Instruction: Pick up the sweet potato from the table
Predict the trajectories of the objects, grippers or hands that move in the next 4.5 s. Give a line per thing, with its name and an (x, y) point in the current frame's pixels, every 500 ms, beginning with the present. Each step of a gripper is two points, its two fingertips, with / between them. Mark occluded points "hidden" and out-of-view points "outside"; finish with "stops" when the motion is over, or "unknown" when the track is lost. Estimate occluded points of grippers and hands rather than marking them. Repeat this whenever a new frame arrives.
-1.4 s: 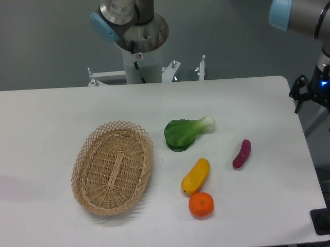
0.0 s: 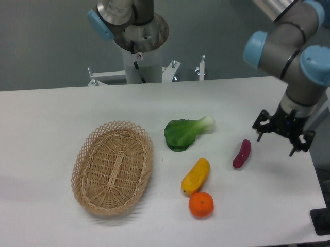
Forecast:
purple sweet potato: (242, 154) (242, 154) (242, 154) (242, 154) (242, 154) (242, 154) (249, 157) (266, 158) (277, 149) (277, 139)
gripper: (291, 153)/(261, 139) (269, 162)/(243, 149) (256, 161)/(232, 148) (248, 164)/(228, 154) (247, 164)/(231, 155) (249, 163)/(233, 154) (248, 162)/(243, 160) (270, 170)/(264, 168) (284, 156)/(277, 153) (277, 147)/(270, 144)

